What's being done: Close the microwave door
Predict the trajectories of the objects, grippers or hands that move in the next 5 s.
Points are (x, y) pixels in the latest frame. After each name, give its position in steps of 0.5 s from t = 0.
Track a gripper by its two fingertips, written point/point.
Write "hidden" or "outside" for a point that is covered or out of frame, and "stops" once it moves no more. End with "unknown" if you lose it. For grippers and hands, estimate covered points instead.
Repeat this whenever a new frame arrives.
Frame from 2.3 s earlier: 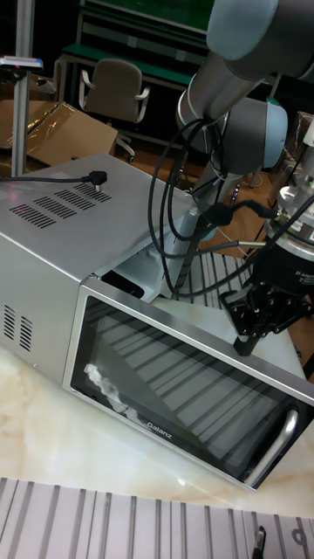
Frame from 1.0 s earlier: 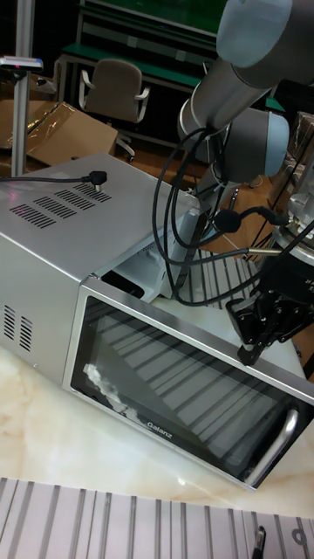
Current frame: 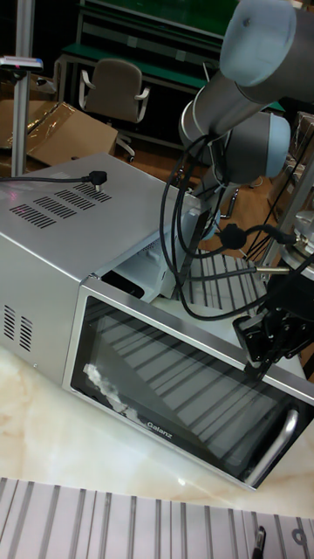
silver microwave door with dark window: (184, 384) (185, 380) (186, 374) (186, 361) (184, 349) (179, 339) (177, 334) stops
black two-finger gripper: (249, 375)/(255, 378) (251, 378)/(256, 380) (251, 376)/(257, 379) (246, 359)/(252, 362) (240, 348)/(246, 350) (235, 339)/(241, 341) (241, 339)/(247, 341) (255, 344)/(260, 346) (268, 349)/(274, 351) (272, 348)/(278, 350) (276, 348)/(282, 350)

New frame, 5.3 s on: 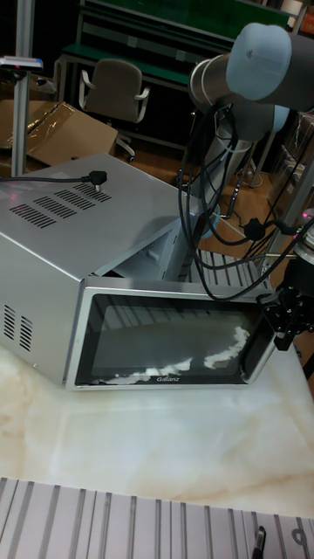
silver microwave door with dark window: (177, 333) (177, 333) (177, 333) (176, 332) (173, 329) (170, 326) stops
black two-finger gripper: (278, 347)/(284, 349) (270, 339)/(276, 340) (261, 330)/(267, 332) (254, 323)/(260, 325) (243, 318)/(249, 319) (232, 312)/(238, 313) (240, 315)/(246, 316) (253, 321)/(259, 323) (253, 323)/(259, 325) stops

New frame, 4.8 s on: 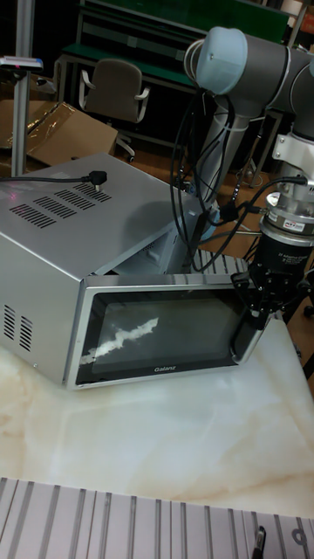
silver microwave door with dark window: (170, 325) (170, 325) (170, 325) (170, 325) (162, 319) (154, 313) (147, 309) (145, 308) stops
black two-finger gripper: (254, 327)/(260, 329) (250, 323)/(256, 325) (245, 316)/(251, 318) (239, 308)/(245, 310) (223, 296)/(229, 298) (208, 284)/(213, 286) (195, 280)/(201, 281) (203, 282)/(208, 283) (216, 285)/(221, 286) (226, 287)/(231, 289) (217, 286)/(222, 288)

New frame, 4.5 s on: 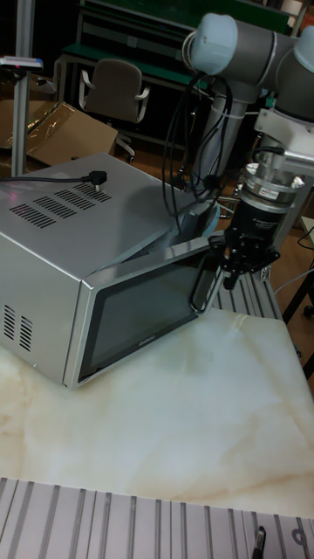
silver microwave door with dark window: (144, 306) (144, 306) (144, 306) (144, 306) (144, 306) (140, 305) (137, 303) (134, 302) (131, 300) stops
black two-finger gripper: (226, 287)/(231, 289) (217, 286)/(222, 288) (208, 285)/(213, 287) (199, 284)/(204, 286) (197, 283)/(202, 285) (192, 281)/(197, 282) (187, 279)/(192, 280) (179, 277)/(184, 278) (172, 275)/(177, 277) (168, 275)/(173, 277) (164, 275)/(169, 277)

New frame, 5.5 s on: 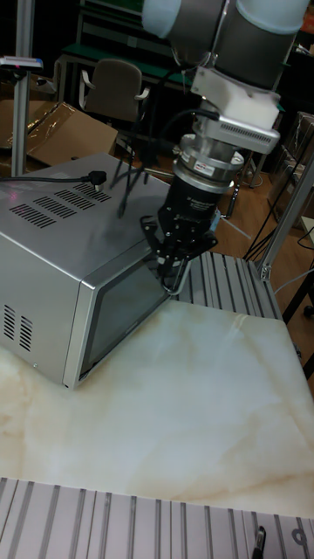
black two-finger gripper: (159, 275)/(165, 277) (127, 278)/(133, 279) (94, 280)/(101, 282) (103, 279)/(110, 281) (122, 277)/(129, 278) (143, 280)/(149, 281) (162, 288)/(168, 289) (164, 290)/(171, 292) (167, 293)/(173, 294) (165, 292)/(171, 293) (169, 291)/(175, 292)

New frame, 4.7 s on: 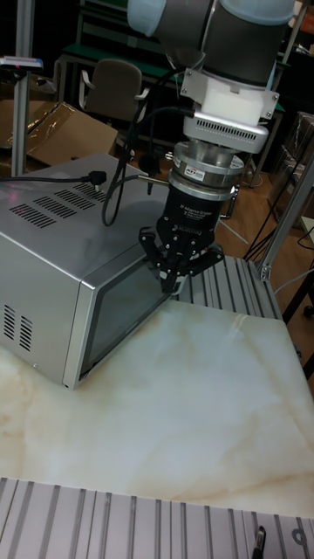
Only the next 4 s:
black two-finger gripper: (164, 291)/(170, 293) (173, 290)/(179, 291) (182, 289)/(188, 290) (191, 287)/(197, 289) (194, 288)/(200, 289) (198, 289)/(204, 290) (200, 289)/(206, 290) (202, 288)/(208, 290) (204, 288)/(210, 289)

